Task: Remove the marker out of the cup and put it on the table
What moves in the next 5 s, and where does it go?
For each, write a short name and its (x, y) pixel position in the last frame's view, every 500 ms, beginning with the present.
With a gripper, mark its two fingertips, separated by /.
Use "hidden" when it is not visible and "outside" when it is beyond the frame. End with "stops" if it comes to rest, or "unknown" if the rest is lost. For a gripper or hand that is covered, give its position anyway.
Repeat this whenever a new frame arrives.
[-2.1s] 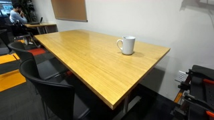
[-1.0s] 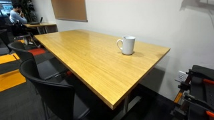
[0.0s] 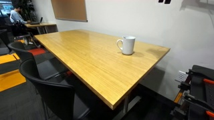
gripper: (160, 2)/(166, 4) (157, 8)/(166, 10) (151, 13)/(157, 14) (143, 21)/(146, 23) (141, 24)/(143, 26) (137, 27)/(139, 30) (133, 31)/(134, 34) (131, 34)/(132, 36) (130, 35)/(131, 37) (129, 35)/(130, 37) (128, 37)/(129, 38)

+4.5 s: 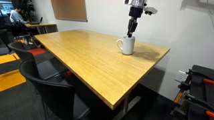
white marker with dark cap: (127, 45) (127, 45) (127, 45) (127, 45) (127, 45) (127, 45) (127, 43) (128, 41) (127, 31) (126, 22) (126, 21)
gripper: (129, 35)/(130, 37) (128, 37)/(129, 38) (128, 38)/(129, 40) (127, 39)/(128, 41) (126, 40)/(128, 42) (126, 41)/(127, 42) (126, 41)/(127, 42) (126, 37)/(127, 37) (127, 28)/(127, 29) (125, 15)/(125, 15) (124, 15)/(125, 15)

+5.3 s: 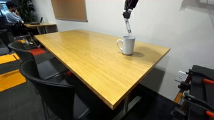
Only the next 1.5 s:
white marker with dark cap: (128, 24) (127, 37) (121, 54) (117, 62)
gripper: (126, 19)/(127, 18) (126, 28)/(127, 27) (125, 30)/(130, 27) (128, 25)/(135, 19)

